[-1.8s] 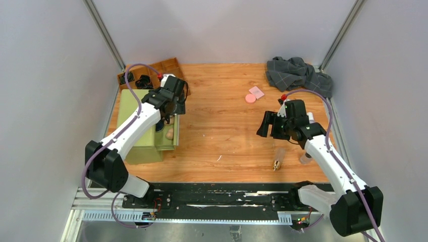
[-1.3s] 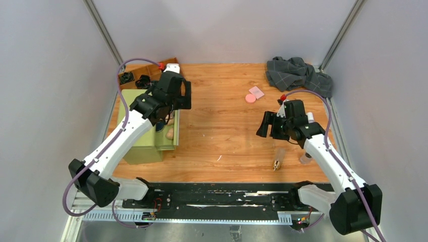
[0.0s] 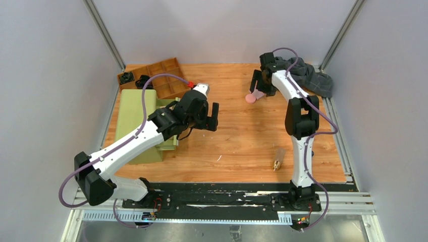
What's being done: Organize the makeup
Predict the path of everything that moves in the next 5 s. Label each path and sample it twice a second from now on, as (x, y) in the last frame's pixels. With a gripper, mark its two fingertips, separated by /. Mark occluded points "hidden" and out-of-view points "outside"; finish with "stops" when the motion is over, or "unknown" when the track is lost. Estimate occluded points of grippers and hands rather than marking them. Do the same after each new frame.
round pink puff: (250, 98) (248, 98) (233, 100) (223, 100) (223, 100) (223, 100) hidden (223, 100) (223, 100) (219, 103) hidden
square pink compact: (256, 92) hidden (256, 92) (256, 92) (256, 93) (255, 94) (260, 111) (267, 137) (266, 143) (263, 143) (259, 142)
robot's left gripper: (197, 118)/(217, 122) (197, 119)/(217, 124) (189, 120)/(210, 124) (184, 121)/(205, 125) (185, 120)/(206, 124) (185, 120)/(206, 124) (201, 102)/(222, 106) (214, 98)/(232, 102) (215, 100)/(230, 103) (218, 100)/(228, 102) (197, 93)/(209, 96)
robot's right gripper: (253, 93)/(267, 96) (243, 96)/(255, 100) (224, 101)/(235, 103) (241, 91)/(256, 94) (252, 87)/(269, 88) (251, 92)/(259, 92) (255, 111)/(263, 111) (264, 137)/(273, 138) (262, 141)/(271, 142) (260, 142)/(269, 143) (254, 140)/(263, 140)

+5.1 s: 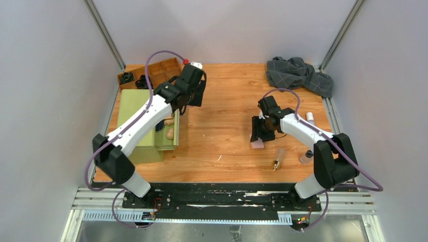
square pink compact: (257, 142) (252, 143) (242, 139) (210, 127) (170, 129) (166, 131) stops
robot's left gripper: (185, 98)/(198, 100) (163, 119)/(176, 121) (152, 122)/(173, 123) (143, 110)/(167, 107) (126, 110)/(152, 104) (126, 112)/(151, 107) (126, 114)/(152, 109) (129, 116)/(155, 111) (117, 120)/(139, 109) (113, 120)/(131, 107) (118, 121)/(135, 109)
robot's right gripper: (253, 141)/(261, 141) (247, 142)/(256, 141) (243, 140)/(251, 139) (204, 122)/(212, 120) (165, 130)/(172, 125) (162, 128)/(169, 123) (156, 130)/(171, 124) (170, 120)/(178, 118) (192, 116)/(193, 116) (185, 126)/(186, 127) (176, 122)/(177, 122)

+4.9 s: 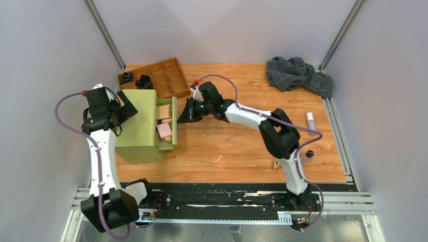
green drawer cabinet: (139, 126) (143, 124) (145, 123) (146, 123) (148, 123) (148, 123) (149, 123) stops
green drawer: (165, 123) (155, 122) (155, 122) (156, 122) (156, 122) (156, 122) (156, 122) hidden hidden hidden hidden
green drawer with black lining: hidden (154, 130) (156, 129) (156, 129) (157, 129) (157, 129) (163, 129) (178, 129) (183, 130) stops
robot's left gripper: (118, 122)/(135, 110) (124, 116)/(141, 105) (126, 116)/(142, 105) (128, 115)/(145, 105) (134, 109)/(154, 103) (138, 112)/(158, 106) (140, 112)/(160, 106) (145, 113)/(164, 109) (144, 114)/(164, 109) (153, 102)/(176, 101) (194, 109)/(215, 115)
robot's right gripper: (178, 122)/(179, 122) (164, 123)/(165, 123) (165, 128)/(167, 129) (168, 123)/(173, 126) (166, 122)/(170, 125) (166, 124)/(167, 125) (175, 125)/(175, 126) (189, 125)/(190, 126) (194, 125)/(198, 128) (240, 107)/(250, 109) (281, 140)/(293, 145)

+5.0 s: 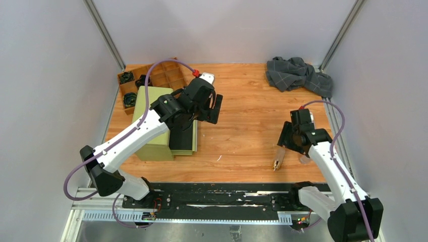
slim bottle with gold cap: (279, 159) (276, 158) (261, 150) (218, 133) (180, 126) (180, 126) (188, 128) stops
white and lilac bottle: (311, 123) (311, 123) (311, 123) (311, 123) (311, 123) (311, 123) (311, 123) (311, 123) (308, 122) (294, 120) (247, 112)
robot's left gripper: (194, 109)/(216, 114) (191, 109)/(213, 114) (188, 109)/(210, 114) (155, 105)/(178, 102) (135, 110)/(159, 103) (140, 110)/(164, 104) (157, 110)/(180, 109) (164, 109)/(186, 111) (167, 107)/(189, 109) (166, 106)/(188, 109) (161, 106)/(184, 107)
robot's right gripper: (281, 143)/(293, 148) (272, 159)/(278, 162) (259, 152)/(264, 154) (204, 127)/(209, 127) (177, 124)/(187, 125) (250, 96)/(259, 99) (304, 120)/(313, 127) (308, 114)/(319, 119) (304, 124)/(316, 127) (299, 122)/(304, 124) (250, 114)/(255, 115)

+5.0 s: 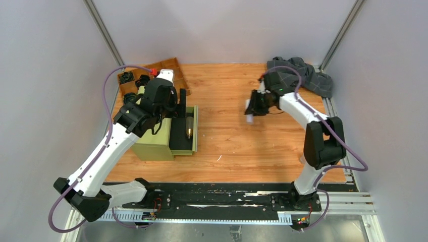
white and lilac bottle: (249, 112) (205, 115) (181, 122) (177, 126) (182, 126) stops
clear bottle with black cap: (307, 157) (307, 157) hidden hidden (307, 157) (307, 157) (307, 157) (307, 157) (305, 157) (298, 152) (264, 130)
robot's left gripper: (160, 106)/(183, 107) (147, 106)/(171, 104) (147, 107)/(171, 105) (158, 108)/(181, 107) (171, 107)/(192, 108) (176, 105)/(197, 107) (187, 105)/(208, 107) (188, 104)/(209, 107) (188, 105)/(209, 107) (187, 105)/(208, 107) (178, 108)/(199, 109)
robot's right gripper: (246, 114)/(251, 115) (193, 115)/(197, 116) (175, 118)/(186, 121) (246, 103)/(259, 106) (302, 125)/(317, 132) (311, 145)/(326, 155) (305, 147)/(324, 159) (299, 146)/(316, 158) (300, 148)/(313, 158) (302, 149)/(307, 153) (263, 125)/(268, 127)

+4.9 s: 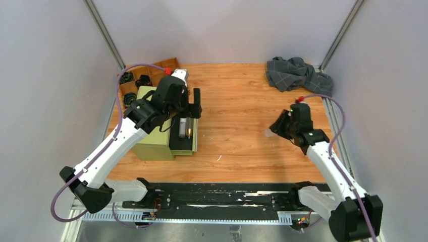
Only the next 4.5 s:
green drawer with black lining: (183, 130) (183, 130) (183, 130) (183, 130) (183, 130) (183, 130) (177, 130) (165, 129) stops
clear bottle with black cap: (272, 132) (198, 118) (184, 131) (173, 136) (175, 136) (175, 136) (175, 136) hidden hidden hidden
robot's left gripper: (179, 107)/(201, 109) (156, 106)/(179, 104) (136, 108)/(159, 102) (131, 110)/(155, 103) (134, 112)/(157, 106) (128, 124)/(146, 112) (133, 123)/(151, 113) (136, 122)/(154, 113) (128, 112)/(147, 103) (155, 100)/(178, 99)
robot's right gripper: (272, 127)/(277, 130) (196, 114)/(201, 113) (178, 126)/(183, 125) (174, 124)/(188, 124) (207, 115)/(211, 116) (213, 123)/(213, 123) (192, 132)/(192, 132) (175, 131)/(175, 131) (205, 116)/(213, 119) (273, 93)/(293, 96)

